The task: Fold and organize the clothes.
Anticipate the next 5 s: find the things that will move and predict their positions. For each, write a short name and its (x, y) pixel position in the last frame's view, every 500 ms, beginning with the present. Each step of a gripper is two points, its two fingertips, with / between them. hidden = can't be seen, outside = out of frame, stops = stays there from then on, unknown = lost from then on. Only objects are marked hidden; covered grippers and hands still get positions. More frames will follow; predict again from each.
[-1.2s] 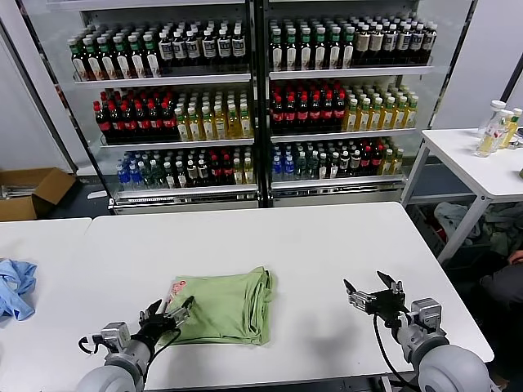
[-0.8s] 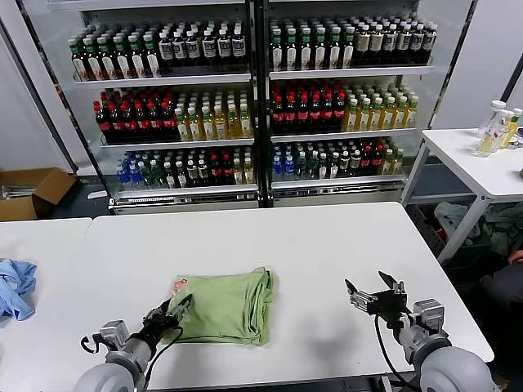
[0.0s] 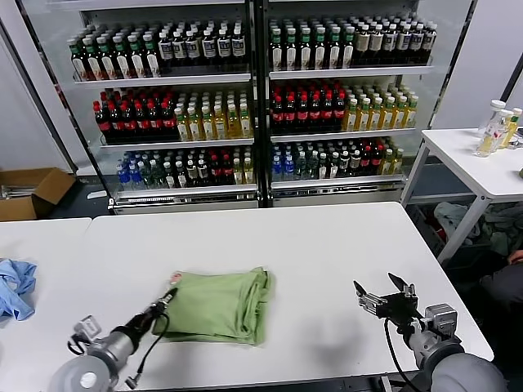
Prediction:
folded green shirt: (213, 306) (109, 278) (128, 280) (164, 287) (186, 290) (187, 290) (187, 290) (192, 288) (212, 281) (258, 265) (283, 258)
robot's left gripper: (176, 288)/(177, 288) (77, 244)/(79, 244) (130, 257)/(132, 257) (222, 281)/(224, 282) (242, 263)/(261, 270) (167, 255)/(200, 256) (112, 262)/(148, 257) (101, 266)/(138, 259) (106, 268)/(142, 261) (115, 267)/(151, 262) (127, 267)/(162, 264)
robot's right gripper: (388, 277)/(354, 284) (384, 275)/(351, 281) (383, 278)/(349, 285) (381, 276)/(347, 283) (367, 270)/(335, 277) (310, 263)/(280, 267) (254, 279)/(225, 282) (235, 281)/(223, 281) (257, 268)/(255, 268) (319, 244)/(317, 245) (351, 223)/(332, 230)

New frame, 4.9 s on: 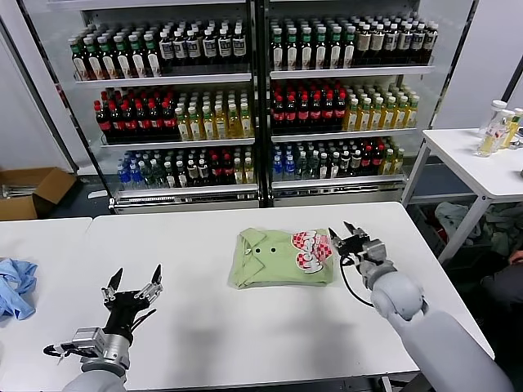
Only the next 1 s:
robot's left gripper: (123, 267)/(159, 263) (138, 270)/(173, 268) (144, 272)/(180, 270)
robot's right gripper: (345, 225)/(331, 230) (373, 238)/(341, 246) (390, 257)/(354, 263)

